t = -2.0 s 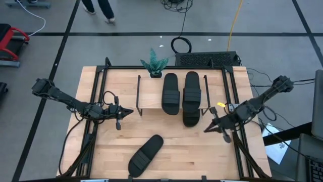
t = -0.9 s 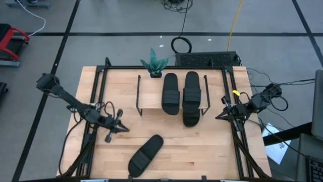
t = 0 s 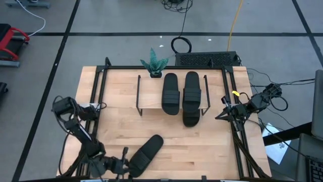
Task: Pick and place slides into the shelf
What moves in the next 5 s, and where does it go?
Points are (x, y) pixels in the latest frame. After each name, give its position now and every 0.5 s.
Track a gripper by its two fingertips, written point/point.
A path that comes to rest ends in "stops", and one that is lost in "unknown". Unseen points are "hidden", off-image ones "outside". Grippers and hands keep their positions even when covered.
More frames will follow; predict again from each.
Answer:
black slide sandal: (146, 156) (146, 156) (146, 156) (146, 156) (146, 156) (147, 154) (149, 150) (152, 142) (156, 134) (159, 125) (163, 118)
robot's left gripper: (139, 170)/(139, 170) (142, 161)/(142, 168) (139, 165)/(136, 178) (138, 158)/(136, 170) (138, 159)/(136, 170) (142, 154)/(140, 163) (146, 147)/(145, 153) (148, 152)/(148, 152) (155, 132)/(155, 133) (158, 121)/(158, 122) (162, 115)/(162, 115)

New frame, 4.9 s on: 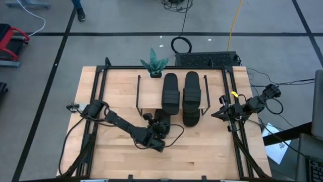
black slide sandal: (163, 119) (166, 111) (169, 107) (171, 110) (172, 113) (172, 113) (172, 113) (172, 113) (172, 112) (173, 108) (173, 108)
robot's left gripper: (161, 116)/(161, 116) (163, 110)/(163, 110) (167, 108)/(167, 109) (169, 114)/(171, 116) (169, 114)/(172, 121) (172, 122)/(173, 129) (172, 141)/(172, 142) (171, 136)/(171, 136) (170, 132)/(170, 132) (171, 128)/(171, 128) (166, 130)/(166, 130)

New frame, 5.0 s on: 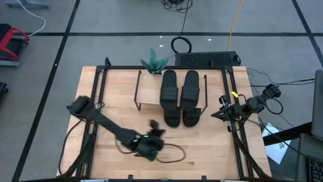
robot's left gripper: (166, 130)/(166, 130) (139, 108)/(139, 108) (132, 99)/(132, 99) (130, 95)/(130, 95) (135, 96)/(135, 96) (140, 102)/(140, 102) (141, 104)/(141, 104) (137, 101)/(137, 101) (131, 103)/(131, 103) (142, 133)/(142, 133) (153, 118)/(153, 118)

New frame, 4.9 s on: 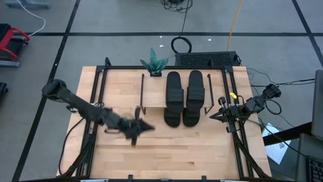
robot's left gripper: (155, 130)/(155, 130) (128, 108)/(128, 108) (126, 106)/(126, 106) (128, 111)/(128, 111) (129, 109)/(129, 109) (128, 112)/(128, 112) (128, 115)/(128, 115) (128, 113)/(128, 113) stops
robot's right gripper: (211, 117)/(211, 117) (211, 120)/(211, 120) (212, 117)/(212, 117) (209, 113)/(209, 113) (210, 111)/(210, 111) (211, 118)/(211, 118) (212, 119)/(212, 119) (210, 114)/(210, 114) (210, 115)/(210, 115) (209, 117)/(209, 117) (208, 113)/(208, 113)

